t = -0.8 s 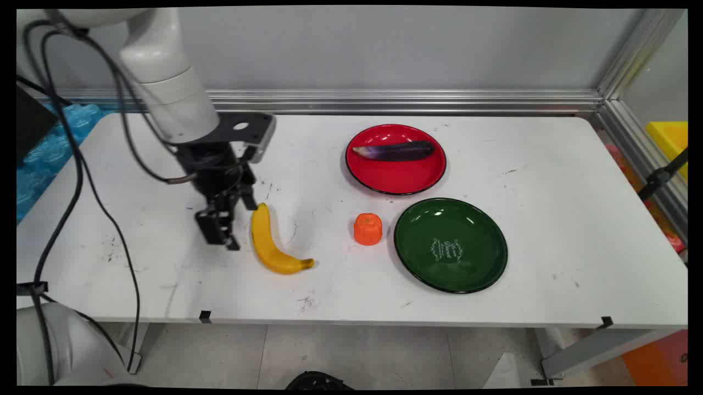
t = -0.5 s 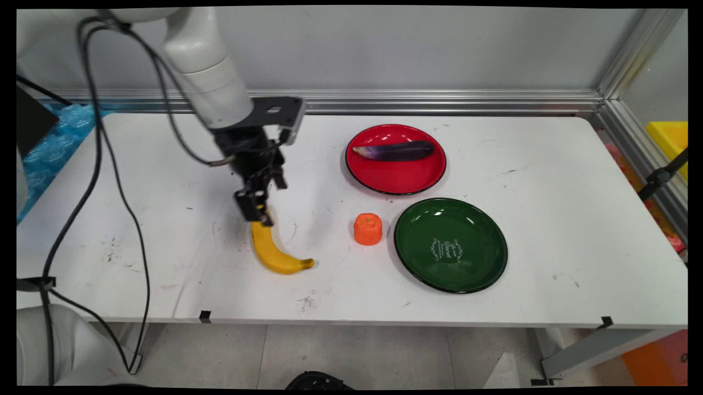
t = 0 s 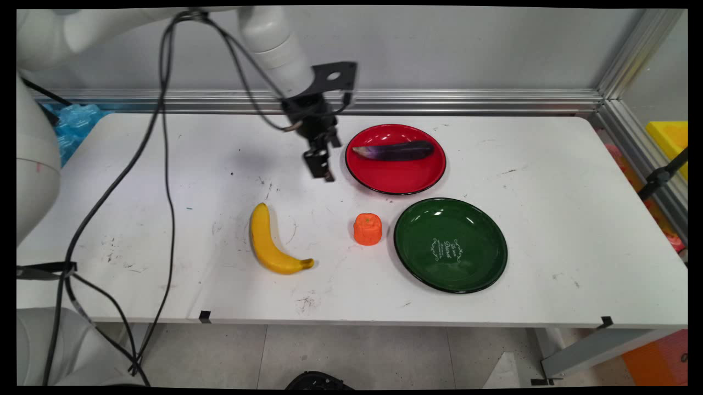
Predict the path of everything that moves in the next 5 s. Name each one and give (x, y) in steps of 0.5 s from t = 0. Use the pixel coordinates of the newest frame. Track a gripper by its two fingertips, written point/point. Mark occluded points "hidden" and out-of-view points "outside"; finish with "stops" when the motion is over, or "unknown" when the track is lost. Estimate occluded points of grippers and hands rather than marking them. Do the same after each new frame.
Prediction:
purple eggplant: (395, 151) (395, 151) (395, 151) (395, 151) (396, 151) (396, 151) (397, 150) (395, 152) (393, 153) (373, 163) (347, 176)
robot gripper: (331, 180)/(337, 146) (364, 160)/(368, 129) (382, 151)/(385, 123) (385, 154)/(388, 128) (386, 157)/(389, 135) (387, 158)/(389, 140) (388, 158)/(389, 145) (385, 160)/(386, 147) (382, 162)/(383, 148) (362, 172)/(364, 158) (337, 185)/(340, 171)

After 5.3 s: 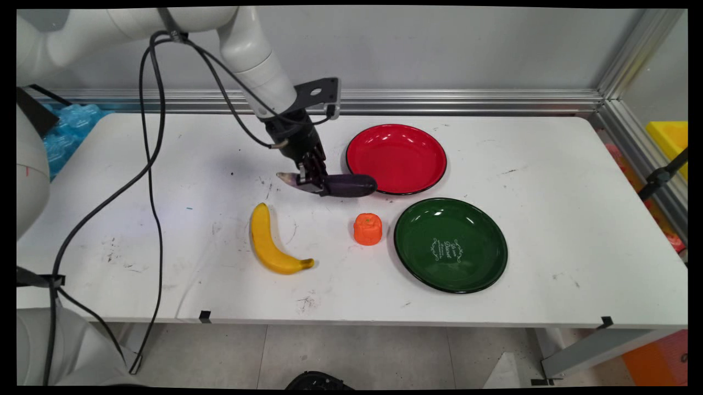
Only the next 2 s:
purple eggplant: (330, 184) (331, 192) (335, 195) (336, 199) (337, 204)
robot gripper: (320, 194)/(324, 180) (323, 202)/(328, 187) (327, 205)/(331, 190) (329, 211)/(333, 190) (330, 216)/(336, 191)

